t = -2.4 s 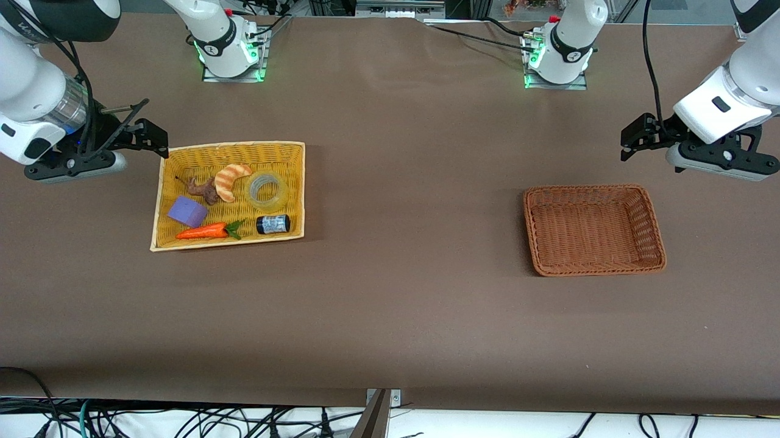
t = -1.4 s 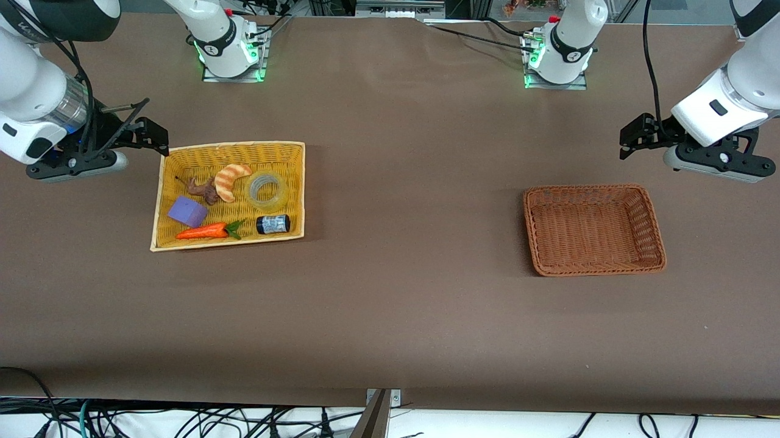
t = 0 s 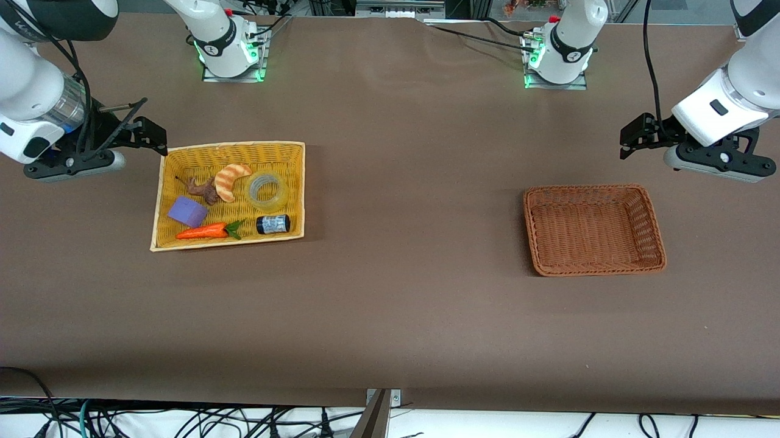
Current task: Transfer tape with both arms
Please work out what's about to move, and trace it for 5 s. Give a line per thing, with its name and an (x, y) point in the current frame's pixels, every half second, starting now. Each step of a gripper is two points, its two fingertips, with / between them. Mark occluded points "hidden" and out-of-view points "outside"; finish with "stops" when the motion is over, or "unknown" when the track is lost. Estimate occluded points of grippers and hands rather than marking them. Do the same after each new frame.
yellow tape roll: (266, 190) (266, 190) (266, 190) (266, 190) (266, 190) (266, 190) (266, 190) (266, 190) (266, 194) (281, 197) (327, 180)
robot's right gripper: (119, 161)/(164, 152) (126, 165)/(171, 156) (139, 175)/(183, 165) (169, 196)/(208, 188) (219, 197)/(253, 191) (229, 188)/(262, 183) (236, 191)/(267, 186) (245, 192)/(263, 189) (247, 197)/(255, 196) (248, 201)/(256, 200) (305, 177)/(313, 177)

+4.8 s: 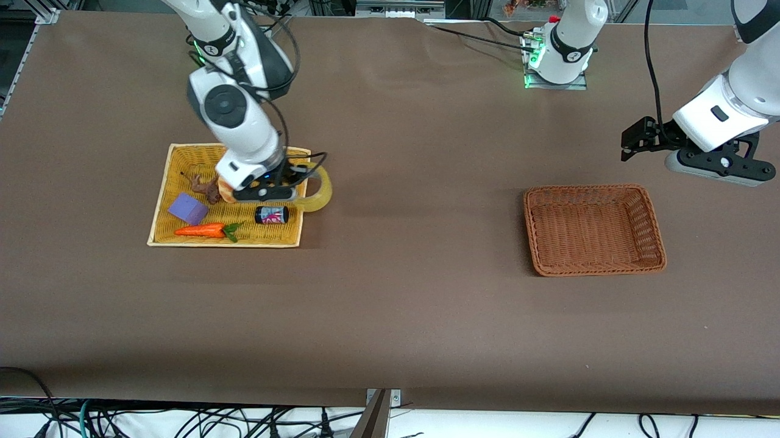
yellow tape roll: (310, 189) (359, 175) (391, 174) (402, 177) stops
robot's left gripper: (624, 156)/(673, 166) (624, 156)/(673, 166) (624, 156)/(673, 166) (623, 156)/(672, 166) (622, 154)/(670, 165) (617, 147)/(665, 158) (595, 135)/(640, 148) (522, 151)/(562, 165) (435, 193)/(467, 204) (415, 190)/(444, 203) (397, 179)/(424, 192)
robot's right gripper: (284, 187)/(292, 186) (340, 169)/(348, 170) (377, 168)/(384, 170) (382, 172)/(389, 174) (380, 174)/(389, 175) (372, 177)/(396, 181) (329, 186)/(363, 191) (264, 186)/(302, 186) (202, 185)/(244, 179) (153, 181)/(197, 171) (138, 161)/(182, 150)

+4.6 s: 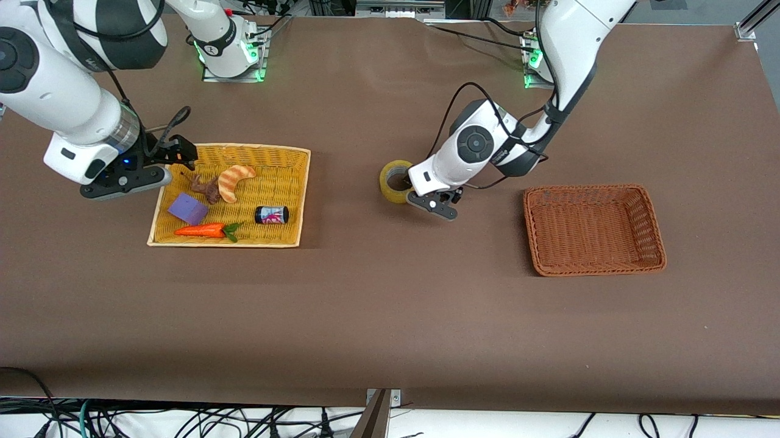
yellow tape roll: (400, 181) (400, 181) (400, 183) (421, 188) (483, 201) (540, 212) (565, 217) (569, 222) (573, 227) (578, 231) (579, 232)
robot's left gripper: (412, 186)/(440, 199) (397, 180)/(423, 193) (408, 188)/(418, 192) (429, 191)/(436, 193) (497, 199)/(506, 201) (555, 215)/(564, 219) (588, 226)/(596, 230) (585, 230)/(592, 234) (587, 239)/(593, 245) (589, 240)/(596, 248) (580, 228)/(606, 253)
robot's right gripper: (148, 178)/(192, 168) (132, 159)/(177, 149) (111, 161)/(156, 153) (107, 161)/(153, 153) (110, 164)/(155, 156) (110, 167)/(156, 159) (124, 168)/(169, 158) stops

